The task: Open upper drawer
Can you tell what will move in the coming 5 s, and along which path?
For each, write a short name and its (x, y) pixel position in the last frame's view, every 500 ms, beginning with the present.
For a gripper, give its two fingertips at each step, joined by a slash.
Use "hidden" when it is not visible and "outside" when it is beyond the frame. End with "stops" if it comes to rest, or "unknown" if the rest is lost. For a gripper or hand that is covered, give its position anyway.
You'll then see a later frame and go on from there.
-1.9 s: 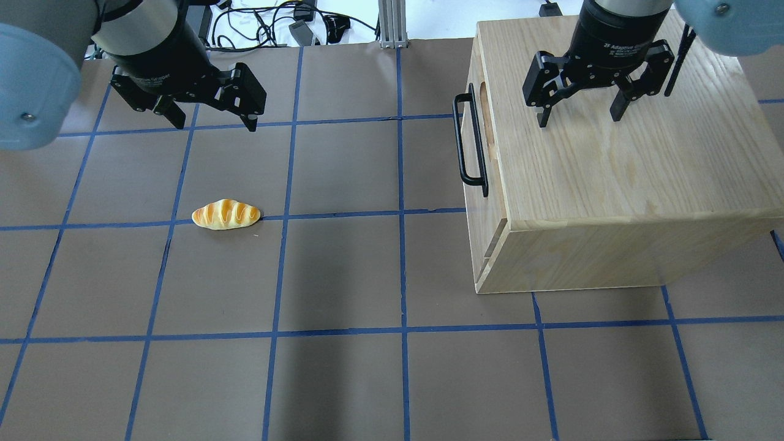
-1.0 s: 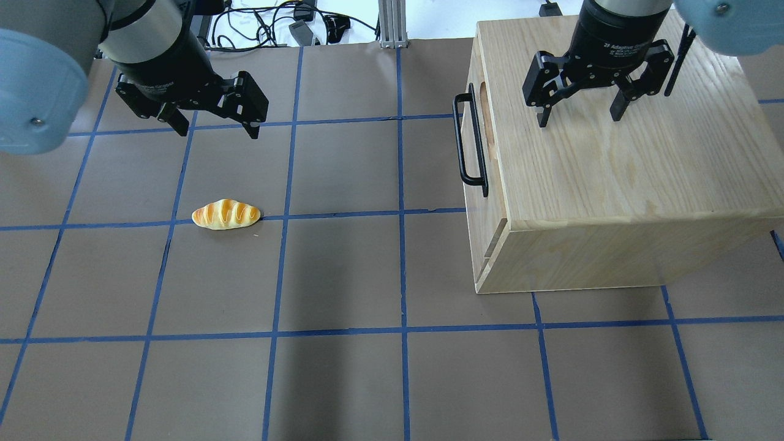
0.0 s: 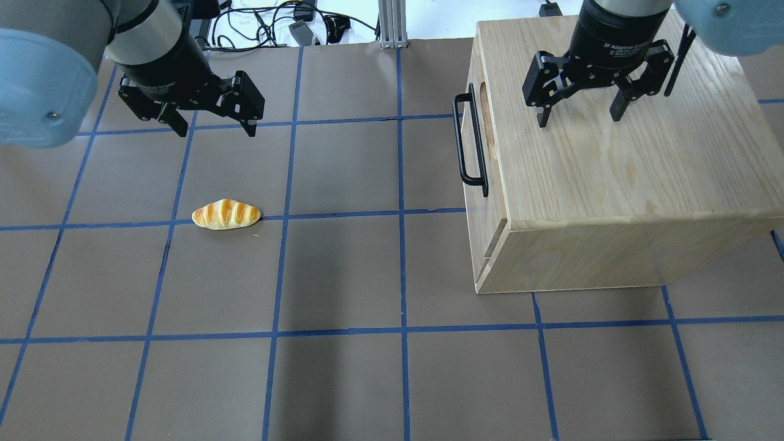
robot's left gripper: (188, 132)/(251, 132) (190, 126)/(253, 124) (199, 119)/(261, 115) (204, 114)/(266, 109) (209, 116)/(270, 110) (297, 111)/(350, 93) (377, 125)/(429, 108) (406, 137)/(458, 121) (410, 150)/(461, 135) (411, 153)/(463, 138) (422, 156)/(473, 140)

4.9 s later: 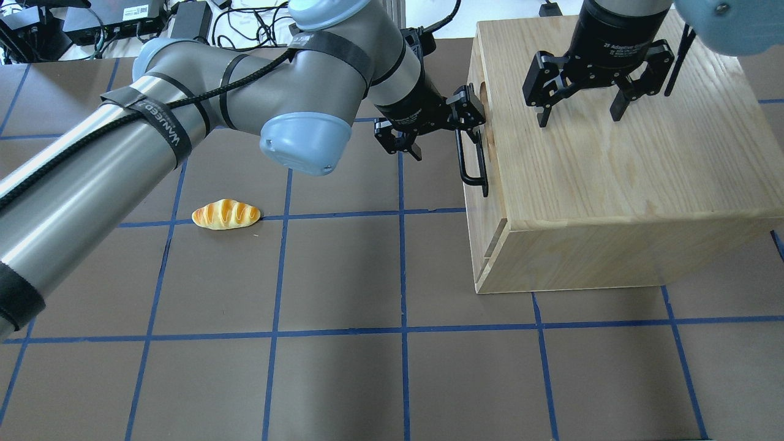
wooden drawer with black handle: (588, 145) (588, 145) (587, 145) (573, 145) (559, 145) (543, 146) (521, 147) (502, 148) (492, 148) stops
robot's left gripper: (421, 155)/(473, 139) (421, 158)/(472, 142) (419, 160)/(470, 145) (411, 160)/(461, 145) (394, 153)/(444, 141) (370, 142)/(419, 127) (352, 146)/(399, 130) (331, 146)/(378, 129) (319, 147)/(367, 129) (314, 148)/(362, 129) (307, 148)/(355, 131)

